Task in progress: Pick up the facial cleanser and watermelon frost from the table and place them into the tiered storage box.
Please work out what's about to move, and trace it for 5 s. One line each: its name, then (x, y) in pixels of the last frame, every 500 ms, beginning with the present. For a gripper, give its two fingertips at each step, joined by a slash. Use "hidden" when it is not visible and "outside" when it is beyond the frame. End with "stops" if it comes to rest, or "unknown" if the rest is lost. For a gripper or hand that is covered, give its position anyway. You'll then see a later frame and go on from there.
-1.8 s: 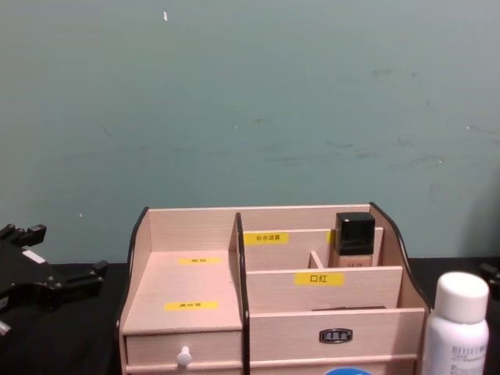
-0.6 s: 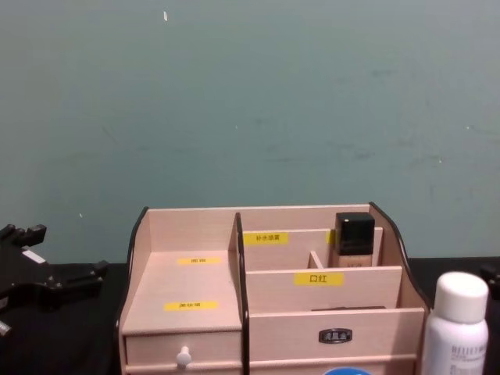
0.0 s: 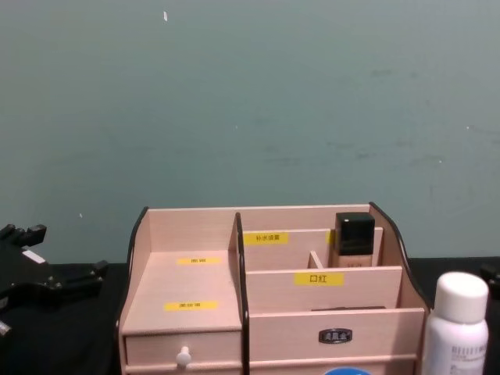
robot's right gripper: (488, 273)/outside (496, 229)/outside (498, 197)/outside (480, 259)/outside (463, 338)/outside (447, 366)/(492, 323) (429, 364)/(474, 323) (415, 360)/(460, 320) (419, 356)/(457, 323) (425, 351)/(452, 327) (423, 346)/(451, 323)

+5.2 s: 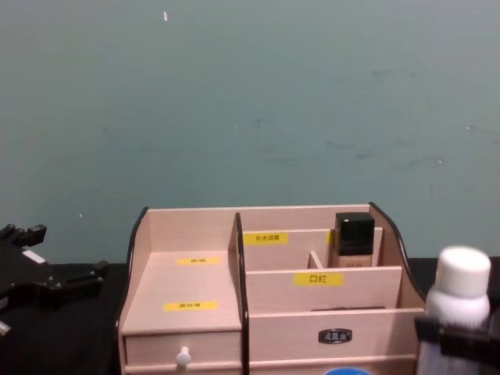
white spray bottle: (452, 340) (435, 255) (388, 205) (340, 192) (320, 192) (306, 193) (293, 195) (290, 214) (287, 233) (284, 238) (278, 240)
robot's right gripper: (423, 326)/(450, 302) (405, 239)/(432, 215) (352, 192)/(379, 170) (306, 180)/(333, 161) (279, 177)/(305, 159) (269, 176)/(295, 159) (268, 186)/(293, 169) (265, 212)/(290, 195) (264, 234)/(288, 217) (264, 236)/(289, 218) (257, 241)/(298, 213)

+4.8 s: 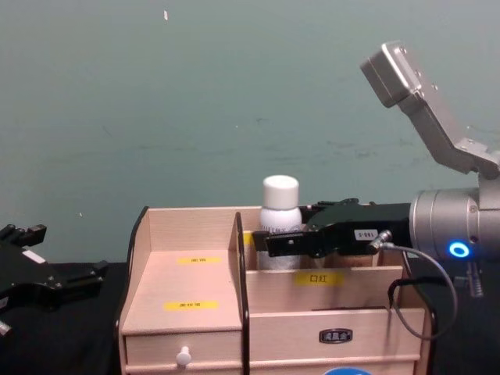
robot's right gripper: (259, 240)/(295, 215) (264, 223)/(305, 194) (292, 193)/(336, 165) (310, 248)/(358, 211) (341, 368)/(392, 317) outside/(412, 371) outside outside outside/(386, 372) outside/(376, 371) outside/(370, 373)

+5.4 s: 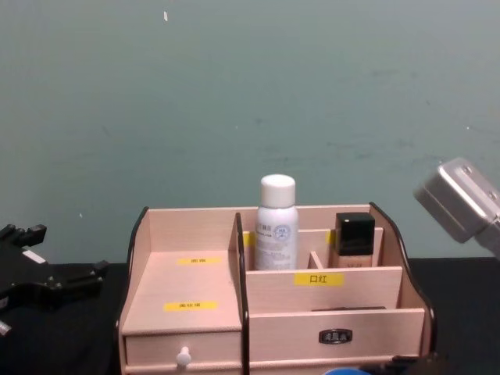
clear jar with blue lid: (346, 373) (344, 373) (344, 373) (312, 366) (267, 328) (222, 289) (194, 263) (193, 262) (192, 266) (192, 271) (191, 272)
robot's right gripper: outside outside outside (294, 370)/(331, 331) (221, 308)/(259, 272) (178, 263)/(217, 233) (172, 255)/(211, 228) (172, 253)/(210, 228) (172, 256)/(211, 231) (165, 260)/(217, 226) (193, 182)/(249, 144)

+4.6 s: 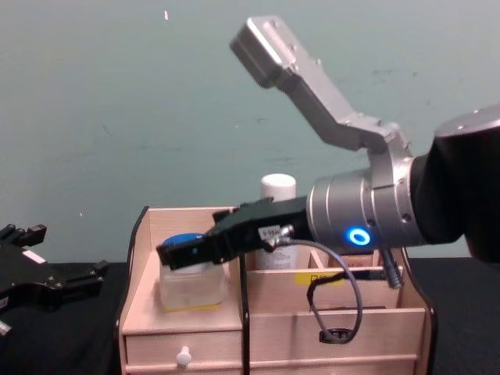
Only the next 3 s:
robot's right gripper: (166, 252)/(218, 218) (214, 164)/(271, 127) (348, 140)/(408, 108) (422, 178)/(486, 148) (443, 210)/outside (441, 207)/outside (441, 205)/outside

